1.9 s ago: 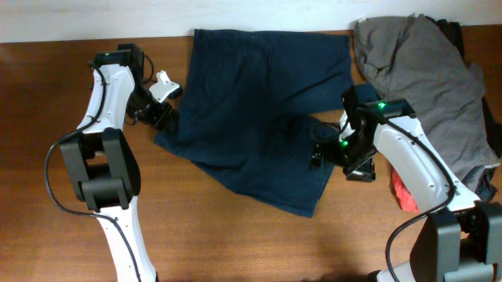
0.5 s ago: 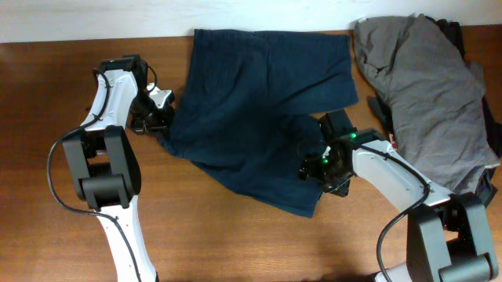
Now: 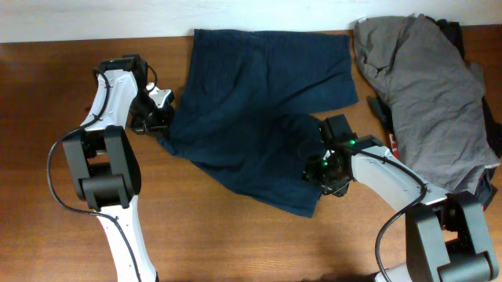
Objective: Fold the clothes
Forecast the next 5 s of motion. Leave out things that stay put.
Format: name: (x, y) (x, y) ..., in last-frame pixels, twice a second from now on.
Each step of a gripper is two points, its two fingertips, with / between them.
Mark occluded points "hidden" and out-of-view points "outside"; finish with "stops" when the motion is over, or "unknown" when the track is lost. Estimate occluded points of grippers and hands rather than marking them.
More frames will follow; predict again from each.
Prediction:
navy blue shorts: (260, 114) (260, 114) (260, 114) (259, 115) (255, 120) (253, 123) (253, 123) (253, 123) (254, 116) (257, 107) (255, 109)
robot's left gripper: (169, 137)/(169, 137) (169, 138)/(169, 138) (169, 138)/(169, 138) (159, 142)/(159, 142) (150, 152)/(150, 152) (151, 151)/(151, 151) (151, 151)/(151, 151) (151, 151)/(151, 151) (153, 153)/(153, 153) (145, 114)/(145, 114) (134, 120)/(134, 120)
robot's right gripper: (303, 179)/(323, 188) (305, 182)/(323, 190) (315, 186)/(315, 186) (339, 183)/(339, 183) (341, 195)/(353, 202) (310, 210)/(328, 214) (297, 214)/(315, 217) (304, 215)/(314, 217) (323, 208)/(323, 208) (353, 158)/(353, 158) (365, 154)/(365, 154)

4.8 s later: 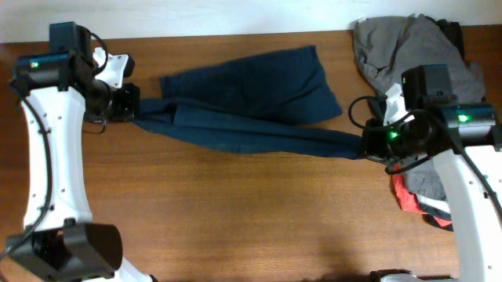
navy blue shorts: (256, 107) (253, 113) (252, 118) (245, 107) (238, 100) (238, 99) (238, 99) (239, 99) (241, 99) (244, 100) (246, 101)
robot's left gripper: (137, 114)/(137, 114) (132, 112)/(132, 112) (140, 111)/(140, 111) (133, 78)/(133, 78) (129, 76)/(142, 74) (121, 83)/(155, 78) (160, 90)/(172, 91) (190, 91)/(190, 91) (193, 93)/(193, 93) stops
robot's right gripper: (362, 150)/(362, 150) (365, 121)/(365, 121) (342, 93)/(343, 93) (325, 69)/(326, 69) (303, 58)/(318, 58) (293, 63)/(324, 64) (285, 81)/(298, 80) (273, 90)/(273, 90) (269, 78)/(269, 78) (280, 63)/(282, 63) (313, 50)/(325, 51)

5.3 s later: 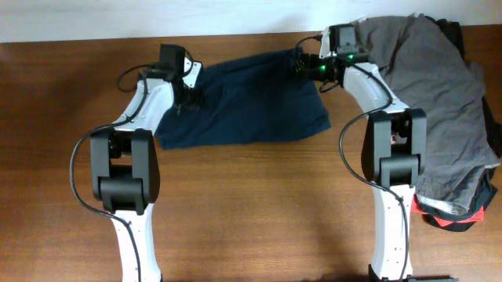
navy blue shorts: (246, 102) (245, 103) (245, 103) (245, 103) (245, 103) (245, 103) (256, 103) (264, 106) (240, 118) (229, 109) (218, 101)
robot's left gripper: (189, 101)/(197, 102) (181, 105)/(195, 106) (151, 110)/(170, 106) (140, 101)/(172, 98) (146, 109)/(175, 106) (149, 114)/(178, 110) (179, 111)/(187, 109) (192, 115)/(193, 114) (162, 119)/(164, 119) (136, 94)/(138, 94) (145, 90)/(148, 90)
robot's right gripper: (297, 67)/(324, 72) (316, 72)/(325, 74) (301, 78)/(301, 78) (301, 88)/(301, 88) (301, 88)/(301, 88) (301, 87)/(301, 87) (301, 85)/(301, 85) (299, 89)/(299, 89) (300, 82)/(300, 82) (283, 98)/(283, 98) (271, 80)/(271, 80)

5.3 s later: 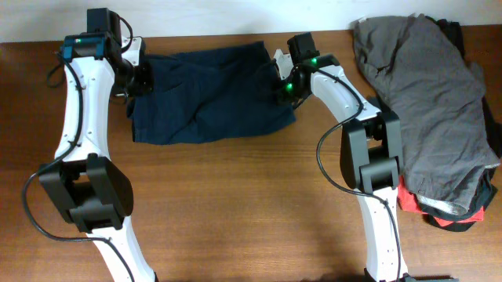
navy blue shorts: (211, 96) (214, 99) (220, 103) (220, 105) (220, 105) (228, 103) (241, 101) (256, 98) (259, 97) stops
robot's left gripper: (145, 90)/(148, 90) (152, 86)/(154, 86) (160, 89)/(162, 89) (159, 91)/(162, 90) (159, 91)/(161, 91) (168, 90)/(170, 90) (219, 71)/(221, 71) (253, 78)/(255, 78) (251, 79)/(265, 78) (243, 64)/(277, 64) (156, 12)/(196, 3)
robot's right gripper: (274, 96)/(274, 96) (281, 117)/(282, 117) (278, 124)/(279, 124) (280, 108)/(280, 108) (287, 106)/(287, 106) (286, 107)/(287, 107) (286, 107)/(286, 107) (286, 107)/(286, 107) (290, 98)/(290, 98) (319, 67)/(319, 67) (297, 69)/(313, 74)

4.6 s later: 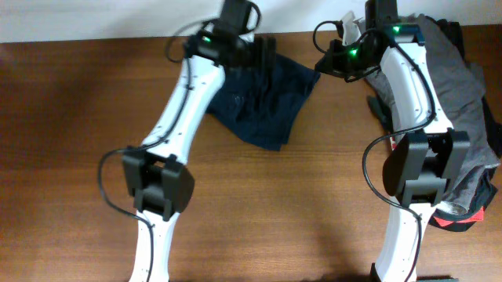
navy blue shorts: (260, 95) (259, 94) (263, 96) (267, 98) (275, 100) (275, 100) (246, 114) (247, 112) (247, 112) (247, 112) (238, 107)
robot's left gripper: (235, 51)/(271, 50) (144, 20)/(183, 9) (141, 36)/(180, 27) (146, 50)/(184, 41) (146, 50)/(184, 41) (146, 52)/(184, 44) (146, 53)/(184, 44) (160, 56)/(199, 52) (245, 92)/(273, 113) (261, 103)/(279, 132) (237, 106)/(255, 133)
robot's right gripper: (316, 67)/(316, 67) (286, 73)/(305, 77) (266, 100)/(282, 104) (275, 102)/(275, 102) (297, 110)/(298, 110) (296, 114)/(297, 114) (264, 129)/(265, 128) (285, 58)/(302, 56) (355, 53)/(373, 58) stops

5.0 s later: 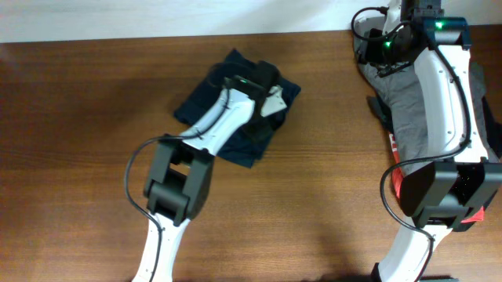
navy blue shorts: (238, 107) (163, 98) (116, 99) (106, 98) (96, 96) (96, 96) (96, 96) (91, 92) (87, 85) stops
robot's left gripper: (237, 106)/(255, 133) (159, 103)/(185, 122) (110, 102)/(144, 110) (86, 85)/(122, 88) (85, 108)/(123, 100) (90, 129)/(125, 115) (90, 140)/(124, 127) (78, 125)/(113, 115) (76, 116)/(109, 105) (74, 126)/(109, 115) (61, 93)/(103, 82)
robot's right gripper: (356, 54)/(374, 59) (356, 55)/(375, 60) (355, 55)/(374, 60) (355, 57)/(374, 62) (355, 58)/(374, 63) (355, 58)/(374, 63) (355, 58)/(374, 63) (355, 58)/(374, 63) (355, 58)/(374, 63) (355, 56)/(374, 61) (334, 50)/(371, 53)

